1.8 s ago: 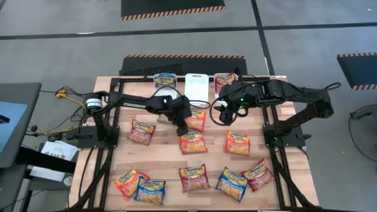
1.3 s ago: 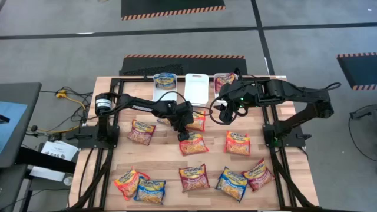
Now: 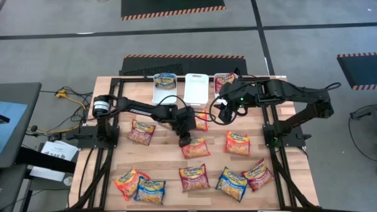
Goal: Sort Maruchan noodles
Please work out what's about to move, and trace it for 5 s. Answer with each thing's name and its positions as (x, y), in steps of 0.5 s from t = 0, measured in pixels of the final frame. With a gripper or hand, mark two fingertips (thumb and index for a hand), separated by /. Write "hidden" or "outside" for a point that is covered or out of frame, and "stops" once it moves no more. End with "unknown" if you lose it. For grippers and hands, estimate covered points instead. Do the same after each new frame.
orange noodle packet: (196, 148) (195, 150) (195, 151) (196, 151) (195, 151) (195, 151) (195, 151) (194, 151) (195, 130) (199, 96) (202, 62)
robot's left gripper: (191, 141)/(191, 141) (191, 142)/(191, 142) (191, 143)/(191, 143) (191, 143)/(191, 143) (191, 143)/(191, 143) (191, 143)/(191, 143) (191, 142)/(191, 142) (191, 140)/(191, 140) (187, 125)/(187, 125) (183, 106)/(183, 106) (179, 94)/(179, 94)
robot's right gripper: (214, 106)/(218, 97) (220, 116)/(224, 108) (222, 139)/(226, 131) (213, 150)/(216, 143) (206, 142)/(207, 135) (200, 144)/(201, 137) (197, 151)/(198, 145) (197, 150)/(197, 150) (198, 141)/(198, 141) (204, 106)/(204, 106) (208, 65)/(208, 65)

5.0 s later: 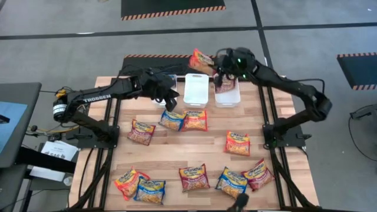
orange noodle packet: (202, 62) (196, 71) (194, 76) (194, 78) (196, 79) (197, 81) stops
human hand: outside (230, 207)/(232, 197) (228, 204)/(228, 194) (224, 201)/(223, 188) (224, 197)/(225, 184) (220, 195)/(226, 187) (230, 196)/(237, 189) outside outside outside outside
robot's left gripper: (179, 94)/(179, 94) (176, 88)/(176, 88) (175, 86)/(175, 86) (174, 84)/(174, 84) (174, 84)/(174, 84) (173, 84)/(173, 84) (166, 77)/(166, 77) (165, 92)/(166, 95) (163, 112)/(164, 116) (164, 116)/(165, 120) (170, 115)/(171, 120)
robot's right gripper: (208, 65)/(208, 65) (200, 72)/(200, 72) (197, 76)/(197, 76) (199, 78)/(199, 77) (201, 78)/(202, 72) (202, 78)/(203, 71) (208, 65)/(210, 57) (211, 75)/(216, 68) (204, 103)/(208, 96) (203, 116)/(207, 108) (203, 115)/(208, 107)

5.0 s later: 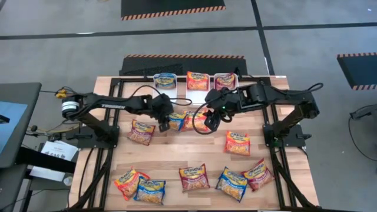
blue noodle packet: (173, 121) (175, 124) (175, 134) (175, 140) stops
robot's left gripper: (170, 115)/(171, 120) (171, 119)/(172, 123) (170, 134)/(170, 138) (173, 128)/(174, 133) (165, 129)/(166, 134) (166, 134)/(167, 138) (167, 135)/(168, 139) (156, 134)/(157, 138) (153, 129)/(154, 133) (148, 124)/(149, 128) (158, 130)/(159, 134)
robot's right gripper: (203, 115)/(208, 107) (204, 115)/(208, 107) (204, 114)/(208, 106) (204, 114)/(208, 106) (206, 123)/(210, 115) (201, 141)/(206, 134) (196, 150)/(202, 144) (180, 149)/(183, 144) (176, 143)/(177, 141) (179, 140)/(179, 140) (181, 143)/(182, 143)

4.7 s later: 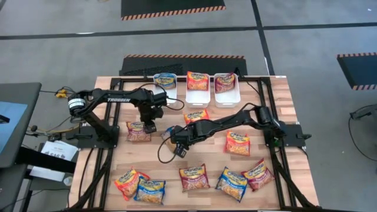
blue noodle packet: (173, 139) (173, 140) (171, 143) (170, 143) (170, 143) (170, 145) (171, 147) (171, 148) (172, 149) (174, 148) (179, 138)
robot's left gripper: (149, 126)/(151, 130) (163, 130)/(164, 133) (166, 129)/(167, 132) (166, 129)/(167, 132) (169, 125)/(171, 129) (167, 133)/(169, 137) (168, 137)/(169, 140) (170, 137)/(170, 138) (169, 140)/(169, 140) (172, 139)/(172, 139) (177, 130)/(177, 130)
robot's right gripper: (181, 142)/(181, 142) (182, 145)/(182, 145) (177, 148)/(177, 148) (177, 147)/(178, 146) (177, 147)/(177, 147) (177, 147)/(177, 146) (175, 145)/(175, 145) (175, 145)/(175, 145) (180, 141)/(180, 141) (190, 121)/(190, 120) (202, 106)/(203, 106)

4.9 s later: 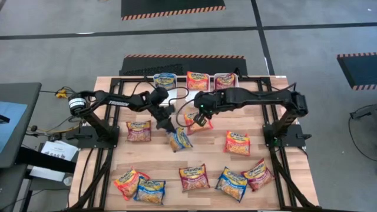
blue noodle packet: (179, 140) (178, 130) (178, 128) (178, 127) (177, 127) (175, 128) (173, 123) (172, 103) (173, 74) (179, 57) (185, 71)
robot's left gripper: (176, 132)/(176, 132) (176, 122)/(176, 122) (175, 119)/(175, 119) (175, 119)/(175, 119) (175, 119)/(175, 119) (176, 118)/(176, 118) (176, 111)/(176, 111) (167, 92)/(167, 92) (157, 77)/(157, 77) (156, 73)/(156, 74) (153, 66)/(155, 68)
robot's right gripper: (200, 109)/(201, 108) (196, 113)/(197, 112) (191, 109)/(191, 106) (185, 123)/(186, 117) (178, 126)/(180, 121) (177, 125)/(178, 122) (178, 122)/(178, 122) (176, 101)/(176, 101) (179, 69)/(179, 69) (185, 53)/(185, 53) (190, 70)/(190, 70)

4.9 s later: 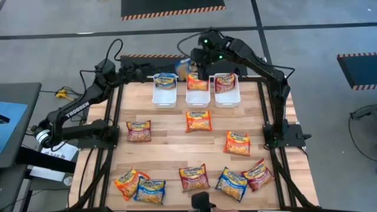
blue noodle packet: (185, 69) (187, 81) (189, 94) (190, 102) (191, 102) (190, 102) (189, 102) (188, 99) (182, 90) (172, 82) (166, 77)
robot's left gripper: (151, 64)/(154, 66) (160, 69)/(163, 70) (174, 79)/(176, 81) (184, 91)/(185, 95) (187, 94)/(189, 98) (188, 95)/(190, 99) (189, 97)/(189, 98) (189, 96)/(189, 97) (173, 80)/(173, 81) (163, 74)/(164, 74) (160, 79)/(160, 79)
robot's right gripper: (190, 66)/(190, 66) (191, 81)/(191, 81) (194, 92)/(194, 92) (195, 95)/(195, 95) (195, 96)/(195, 96) (193, 96)/(193, 96) (193, 96)/(193, 96) (194, 95)/(193, 90) (205, 79)/(206, 72) (215, 68)/(217, 60) (215, 68)/(217, 60)

